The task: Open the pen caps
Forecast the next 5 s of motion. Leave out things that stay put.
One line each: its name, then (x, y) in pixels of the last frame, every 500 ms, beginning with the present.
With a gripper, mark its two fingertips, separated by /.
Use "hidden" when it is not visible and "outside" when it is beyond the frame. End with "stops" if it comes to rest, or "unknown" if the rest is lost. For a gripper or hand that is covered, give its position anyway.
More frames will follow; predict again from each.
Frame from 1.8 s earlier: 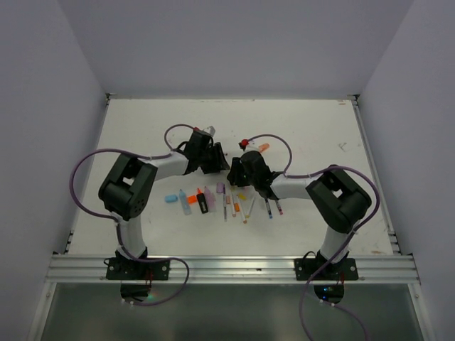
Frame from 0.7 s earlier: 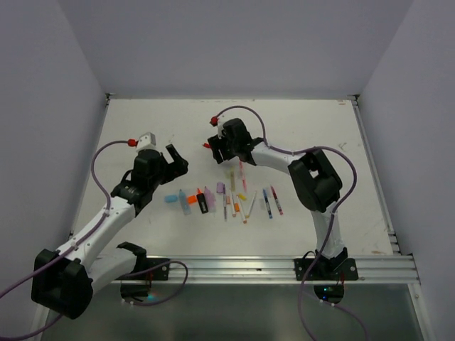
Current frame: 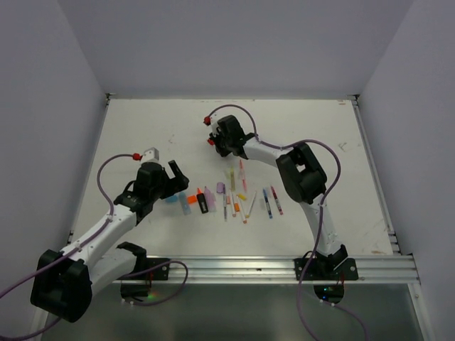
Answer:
white pen with red tip: hidden (220, 170) (213, 171) (211, 172) (211, 172) (211, 171) (212, 171) (223, 186) (223, 176) (219, 173) (219, 173)
small red pen cap: (210, 142) (210, 161) (206, 163) (205, 164) (205, 163) (206, 162) (207, 161) (187, 124) (199, 158) (205, 172) (208, 172)
robot's left gripper: (166, 188)/(187, 180) (181, 172)/(199, 165) (198, 158)/(209, 153) (201, 159)/(211, 153) (206, 157)/(208, 156) (208, 155)/(210, 154) (208, 153)/(210, 153) (183, 114)/(185, 113) (201, 156)/(203, 155) (207, 170)/(209, 169) (207, 172)/(212, 170)
robot's right gripper: (218, 150)/(219, 150) (220, 169)/(220, 169) (213, 172)/(214, 171) (210, 173)/(211, 172) (209, 174)/(211, 173) (203, 173)/(209, 168) (207, 171)/(208, 170) (221, 189)/(222, 188) (217, 167)/(218, 167) (217, 169)/(219, 169) (217, 168)/(229, 167)

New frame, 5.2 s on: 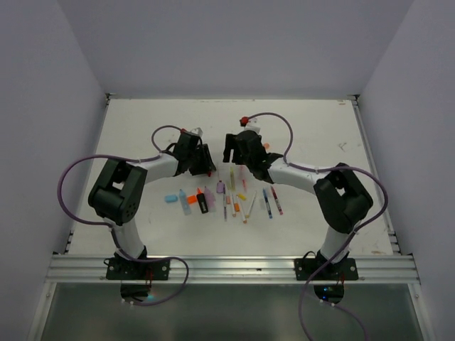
translucent orange highlighter: (259, 149) (259, 150) (259, 150) (258, 153) (244, 157) (236, 161) (232, 165) (228, 169) stops
robot's left gripper: (207, 171)/(215, 169) (197, 163)/(217, 158) (186, 173)/(205, 168) (187, 177)/(207, 174) (205, 163)/(222, 161) (215, 154)/(227, 151) (220, 158)/(226, 156) (224, 158)/(225, 158) (221, 154)/(222, 155) (224, 156)/(224, 157) (224, 158)/(224, 160)
robot's right gripper: (225, 152)/(244, 152) (255, 145)/(274, 149) (253, 148)/(268, 152) (256, 152)/(262, 153) (242, 159)/(248, 158) (228, 168)/(232, 165) (225, 169)/(230, 166) (225, 171)/(230, 167) (228, 172)/(238, 162) (226, 181)/(230, 175) (227, 181)/(228, 176)

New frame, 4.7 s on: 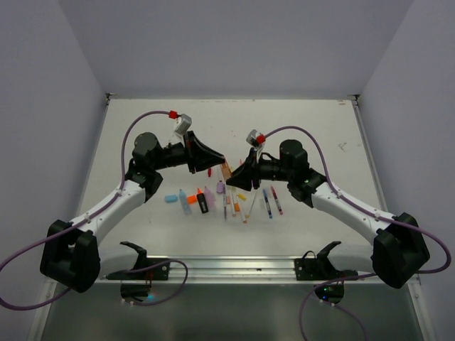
translucent orange highlighter: (226, 170) (226, 170) (225, 169) (228, 168) (229, 167) (230, 176) (228, 170) (225, 168) (220, 167) (206, 164) (198, 168)
robot's left gripper: (224, 157)/(224, 159) (224, 158)/(225, 160) (225, 157)/(225, 158) (229, 154)/(229, 155) (230, 147)/(230, 149) (217, 130)/(225, 139) (218, 153)/(224, 163) (223, 157)/(227, 164) (225, 160)/(225, 160) (208, 150)/(209, 151) (195, 156)/(197, 156)
robot's right gripper: (227, 181)/(229, 176) (225, 179)/(227, 175) (225, 177)/(226, 175) (227, 181)/(228, 178) (228, 182)/(228, 180) (230, 191)/(231, 189) (225, 175)/(226, 173) (223, 175)/(224, 173) (222, 176)/(223, 172) (228, 187)/(237, 174) (235, 186)/(247, 174)

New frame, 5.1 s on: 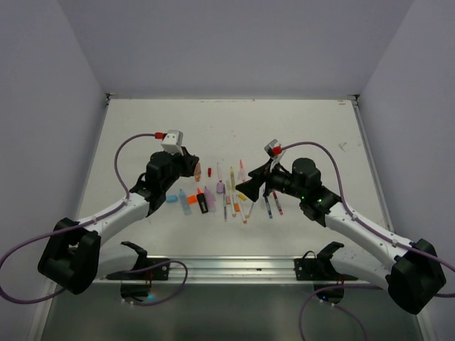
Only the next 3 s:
robot's left gripper: (196, 157)/(197, 158) (191, 158)/(192, 158) (190, 159)/(191, 159) (181, 163)/(195, 160) (150, 138)/(173, 129) (97, 136)/(128, 127) (66, 158)/(98, 144)
robot's right gripper: (236, 186)/(248, 174) (236, 187)/(248, 175) (236, 188)/(247, 176) (236, 189)/(248, 177) (267, 162)/(293, 158) (321, 146)/(354, 150) (339, 150)/(373, 156)

